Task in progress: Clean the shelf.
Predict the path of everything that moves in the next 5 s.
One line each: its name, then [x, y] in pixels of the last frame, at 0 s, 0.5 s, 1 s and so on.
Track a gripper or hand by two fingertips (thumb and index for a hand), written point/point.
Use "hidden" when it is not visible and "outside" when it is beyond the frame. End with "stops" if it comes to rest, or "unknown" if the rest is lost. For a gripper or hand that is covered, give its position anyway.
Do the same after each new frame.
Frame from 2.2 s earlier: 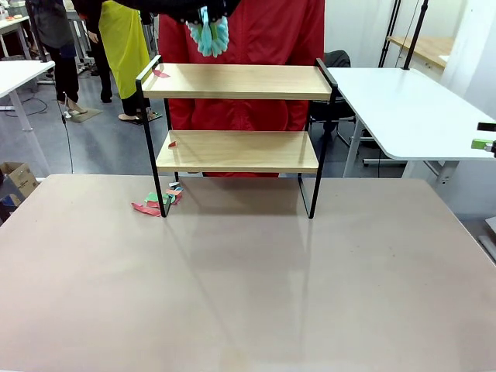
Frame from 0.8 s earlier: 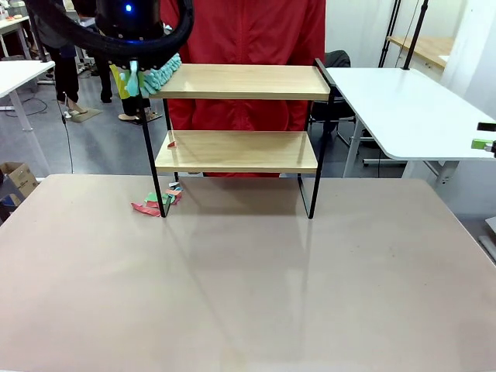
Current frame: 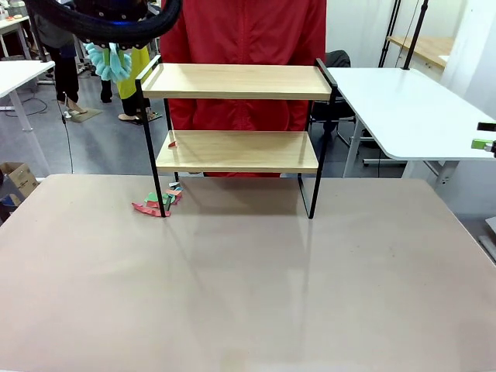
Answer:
turquoise microfiber duster: [109, 59] [122, 48] [113, 21] [136, 16] [148, 93] [161, 170] [192, 198] [189, 211] [184, 211] stops
robot's left gripper: [118, 62]/[109, 61] [123, 50]/[114, 50] [66, 13]/[57, 12] outside [24, 71]/[23, 69] [60, 122]/[62, 118] [107, 171]/[109, 167] [90, 185]/[93, 180] stops

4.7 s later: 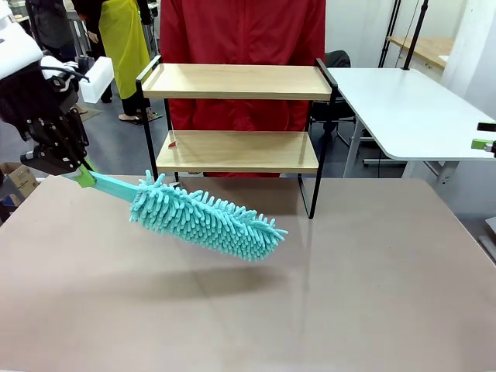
turquoise microfiber duster: [183, 211] [183, 211] [185, 204] [205, 191] [240, 179] [254, 177] stops
robot's left gripper: [89, 184]/[92, 179] [89, 184]/[92, 179] [89, 184]/[92, 179] [98, 174]/[100, 169] [144, 183]/[145, 179] [155, 186]/[156, 182] [152, 188]/[153, 184] stops
robot's right gripper: [477, 128]/[471, 143] [477, 128]/[471, 143] [477, 128]/[471, 143] [465, 98]/[460, 112] [438, 77]/[431, 92] [432, 80]/[425, 95] [432, 77]/[425, 92] [390, 68]/[396, 80] [367, 96]/[379, 107] [348, 132]/[358, 145] [328, 148]/[335, 162]

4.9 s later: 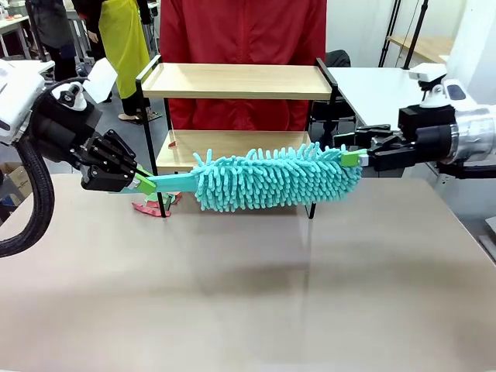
turquoise microfiber duster: [253, 179] [253, 179] [253, 179] [253, 179] [252, 179] [251, 179] [250, 179] [250, 180] [251, 176] [251, 171] [251, 165]
robot's left gripper: [152, 189]/[153, 184] [152, 189]/[153, 184] [152, 189]/[153, 184] [152, 189]/[153, 184] [152, 189]/[153, 184] [151, 188]/[152, 184] [149, 192]/[152, 179] [144, 194]/[149, 168] [99, 159]/[108, 136] [25, 151]/[37, 131] [22, 156]/[34, 135]
robot's right gripper: [331, 144]/[338, 159] [328, 148]/[336, 163] [317, 159]/[326, 172] [313, 166]/[323, 178] [308, 172]/[310, 174] [307, 173]/[309, 176] [307, 173]/[309, 175] [307, 174]/[309, 176] [308, 174]/[309, 176] [308, 174]/[310, 176] [311, 162]/[313, 164]

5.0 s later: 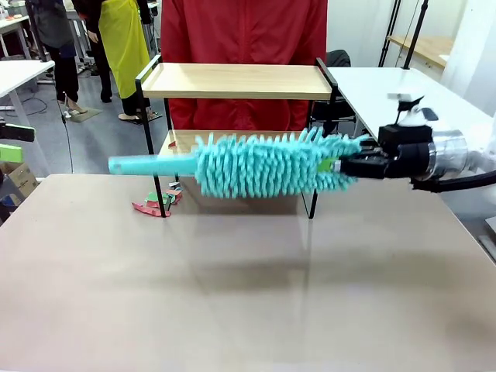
turquoise microfiber duster: [251, 165] [329, 11] [422, 5] [479, 4] [482, 34] [471, 72] [457, 108] [448, 128] stops
robot's right gripper: [311, 162]/[313, 164] [388, 24]/[390, 25] [467, 12]/[465, 13] outside outside outside outside/[493, 131] [486, 138]/[480, 138] stops

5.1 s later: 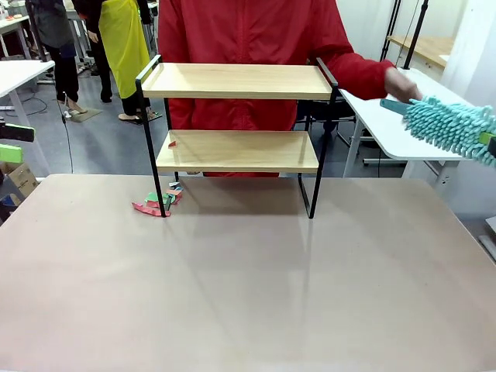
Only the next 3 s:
turquoise microfiber duster: [449, 127] [448, 126] [449, 126] [446, 125] [450, 123] [453, 122] [433, 122]
human hand: [419, 98]/[411, 109] [412, 103]/[400, 120] [414, 101]/[400, 120] [412, 99]/[398, 118] [415, 97]/[400, 117] [417, 96]/[402, 117] [392, 106]/[382, 123]
robot's right gripper: [487, 137]/[481, 137] [487, 137]/[481, 137] [494, 135]/[477, 135] outside/[486, 123] outside outside outside

